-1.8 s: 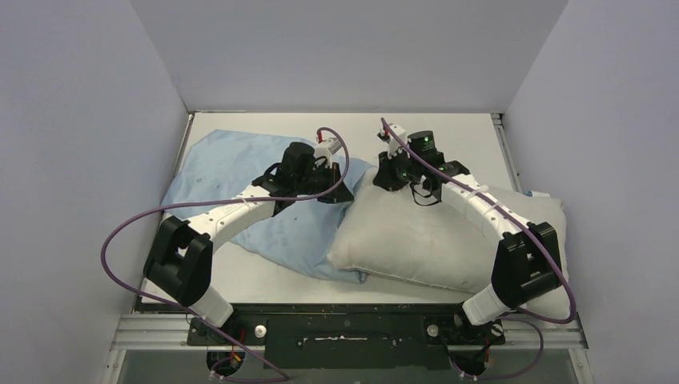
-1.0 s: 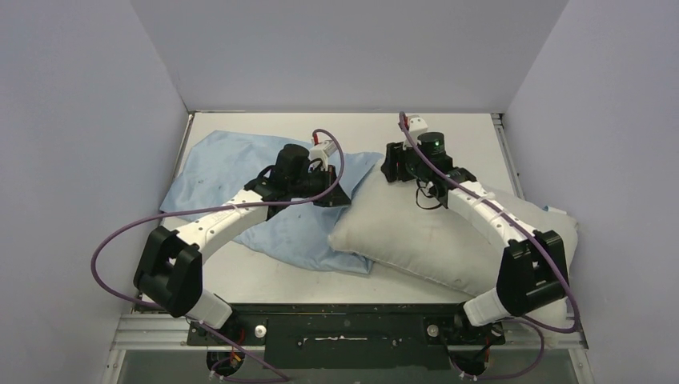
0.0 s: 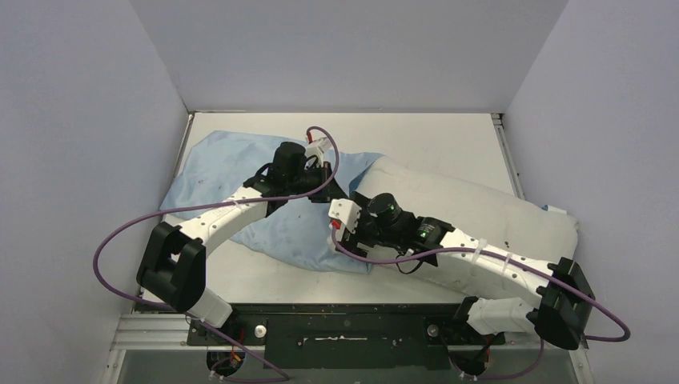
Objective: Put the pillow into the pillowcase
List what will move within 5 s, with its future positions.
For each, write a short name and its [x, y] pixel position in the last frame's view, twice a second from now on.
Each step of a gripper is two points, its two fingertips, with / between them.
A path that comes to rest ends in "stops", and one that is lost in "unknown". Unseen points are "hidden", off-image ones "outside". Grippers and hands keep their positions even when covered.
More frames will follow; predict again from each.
robot's left gripper: [347, 198]/[348, 198] [338, 196]/[340, 196] [321, 215]/[330, 214] [342, 221]/[350, 221] [343, 225]/[351, 225] [347, 228]/[348, 228] [346, 208]/[347, 208] [351, 212]/[353, 212] [350, 208]/[351, 208] [353, 214]/[359, 216] [350, 177]/[364, 180]
robot's right gripper: [343, 245]/[352, 212] [350, 226]/[351, 223] [360, 209]/[362, 207] [365, 203]/[367, 201] [368, 202]/[370, 200] [369, 202]/[371, 200] [363, 203]/[365, 201] [348, 209]/[351, 207] [346, 204]/[366, 197] [376, 153]/[406, 143] [390, 158]/[413, 151]

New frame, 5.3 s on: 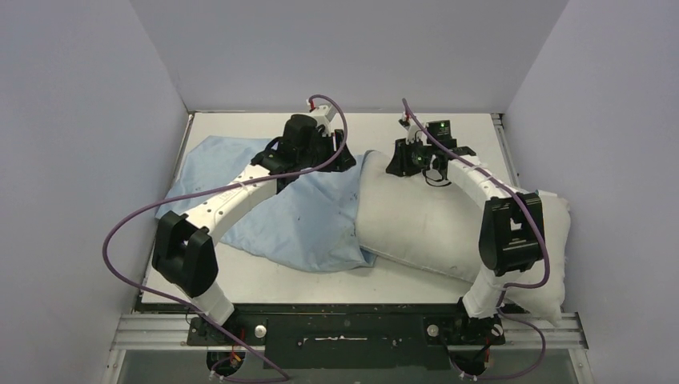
white pillow: [460, 230] [456, 230] [451, 231] [444, 234] [438, 236] [438, 236] [438, 236] [438, 235] [436, 232] [435, 229] [435, 226]
light blue pillowcase: [274, 202] [269, 206] [267, 208] [272, 199] [276, 187] [277, 182] [277, 181] [277, 181] [274, 179] stops
robot's left gripper: [340, 161]/[354, 162] [342, 170]/[357, 171] [351, 175]/[353, 175] [381, 154]/[382, 154] [381, 158]/[385, 158] [339, 165]/[350, 166] [322, 198]/[335, 200] [325, 211]/[337, 213] [322, 210]/[334, 212] [340, 195]/[342, 195] [345, 202]/[346, 203]
robot's right gripper: [386, 171]/[391, 170] [378, 178]/[380, 177] [376, 179]/[378, 178] [367, 177]/[369, 177] [377, 163]/[381, 164] [381, 173]/[399, 172] [363, 210]/[383, 192] [346, 232]/[360, 208] [345, 212]/[346, 210] [345, 196]/[347, 195] [343, 183]/[347, 182]

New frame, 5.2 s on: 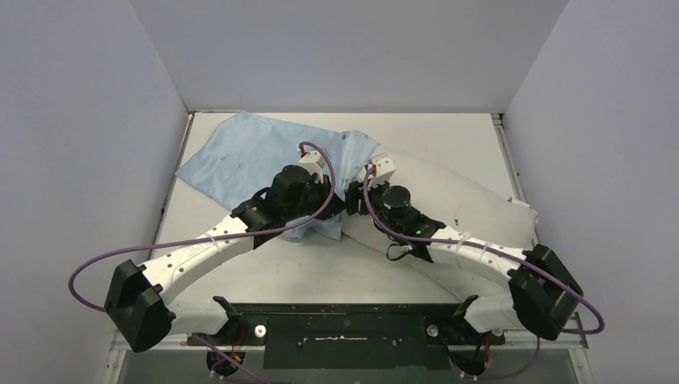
light blue pillowcase: [273, 173] [275, 175] [277, 178] [278, 183] [277, 189] [282, 186] [292, 178] stops
robot's left gripper: [344, 205]/[345, 205] [331, 212]/[343, 215] [332, 173]/[352, 179] [339, 151]/[360, 155] [353, 161]/[355, 162] [380, 150]/[382, 150] [388, 158]/[390, 158] [370, 157]/[381, 160] [324, 166]/[341, 168] [297, 194]/[314, 196] [289, 215]/[306, 218]
robot's right gripper: [342, 190]/[361, 182] [378, 162]/[410, 150] [381, 163]/[400, 157] [383, 168]/[385, 167] [377, 172]/[380, 171] [375, 172]/[378, 171] [385, 163]/[387, 163] [392, 158]/[409, 161] [372, 193]/[394, 181] [346, 233]/[364, 206] [344, 246]/[357, 215]

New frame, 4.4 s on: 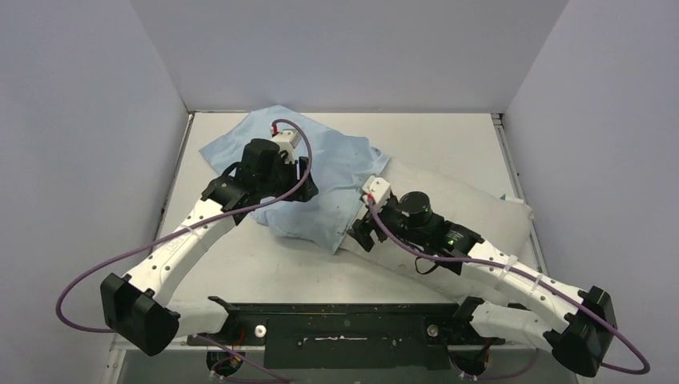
white pillow: [432, 231] [432, 231] [431, 229] [425, 219] [414, 210] [410, 204] [411, 199] [413, 202] [410, 203] [398, 198] [391, 196]
light blue pillowcase: [296, 175] [296, 175] [295, 172] [288, 161] [277, 156] [269, 158] [265, 166] [260, 173] [261, 172] [266, 173] [270, 192]
robot's left gripper: [299, 188]/[317, 190] [290, 212]/[308, 214] [294, 216]/[309, 218] [297, 205]/[317, 207] [303, 186]/[324, 190] [321, 186]/[323, 186] [332, 186]/[334, 187] [331, 188]/[332, 188] [331, 188]/[332, 188] [332, 153]/[333, 154] [336, 161]/[338, 162]
robot's right gripper: [348, 230]/[366, 205] [344, 242]/[359, 211] [353, 221]/[355, 217] [353, 186]/[355, 184] [341, 163]/[343, 162] [344, 154]/[347, 153] [341, 146]/[345, 146] [349, 177]/[376, 163] [355, 212]/[369, 195] [346, 167]/[349, 165] [341, 172]/[344, 172]

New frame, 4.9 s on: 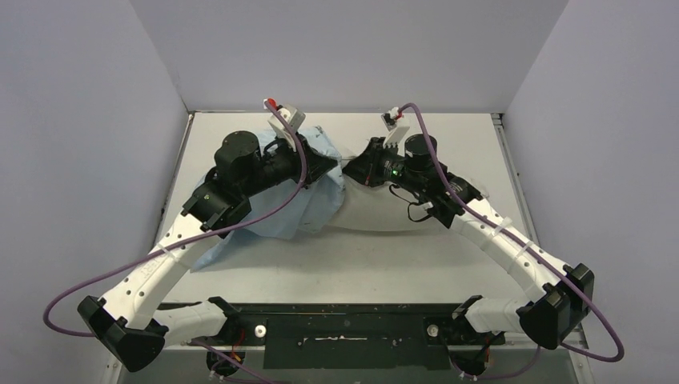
white pillow: [393, 193] [380, 218] [373, 234] [373, 233] [381, 235] [389, 236] [399, 229] [395, 232] [393, 230] [394, 229] [397, 216]
light blue pillowcase: [271, 193] [267, 189] [266, 183] [271, 175] [280, 171] [289, 166] [318, 159] [312, 158] [309, 155] [308, 149] [310, 140]
robot's left gripper: [336, 159]/[337, 160] [328, 153]/[330, 154] [312, 145]/[328, 150] [306, 167]/[317, 172] [343, 184]/[344, 185] [338, 179]/[351, 187] [304, 177]/[319, 182] [303, 198]/[317, 200] [298, 198]/[312, 201] [307, 184]/[322, 192] [328, 169]/[329, 170]
robot's right gripper: [341, 168]/[344, 168] [333, 178]/[336, 178] [344, 163]/[346, 164] [346, 162]/[348, 162] [363, 163]/[364, 164] [380, 155]/[389, 162] [374, 158]/[397, 157] [343, 205]/[368, 188] [353, 198]/[356, 197] [354, 183]/[356, 183] [360, 167]/[363, 167]

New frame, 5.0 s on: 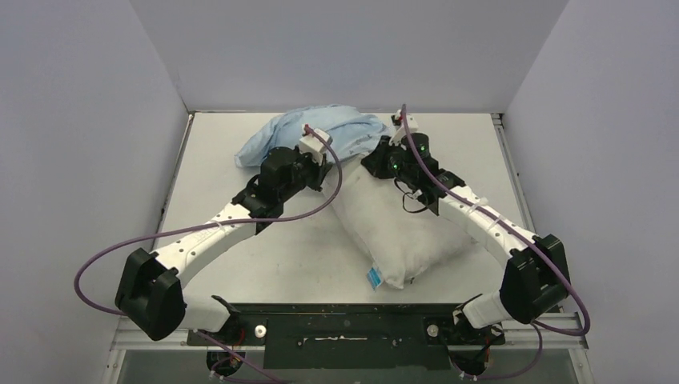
white pillow: [397, 214] [400, 162] [391, 179] [405, 208] [410, 223] [410, 226] [410, 228] [403, 230] [397, 231] stops
light blue pillowcase: [310, 139] [272, 104] [290, 145] [300, 152] [303, 159] [299, 166] [297, 171] [296, 173] [307, 165] [312, 159] [314, 160]
robot's left gripper: [331, 163]/[332, 164] [347, 131]/[349, 132] [330, 112]/[332, 112] [350, 193]/[352, 194] [332, 199]/[346, 208] [350, 147]/[370, 160] [359, 147]/[378, 158] [368, 151]/[369, 151] [391, 145]/[393, 146] [384, 156]/[393, 162] [323, 143]/[344, 151]
robot's right gripper: [362, 161]/[365, 161] [382, 102]/[384, 103] [377, 127]/[379, 128] [380, 162]/[383, 163] [374, 172]/[398, 170] [394, 159]/[415, 159] [390, 172]/[396, 172] [384, 176]/[385, 176] [384, 167]/[385, 168] [389, 161]/[399, 164] [379, 169]/[401, 165]

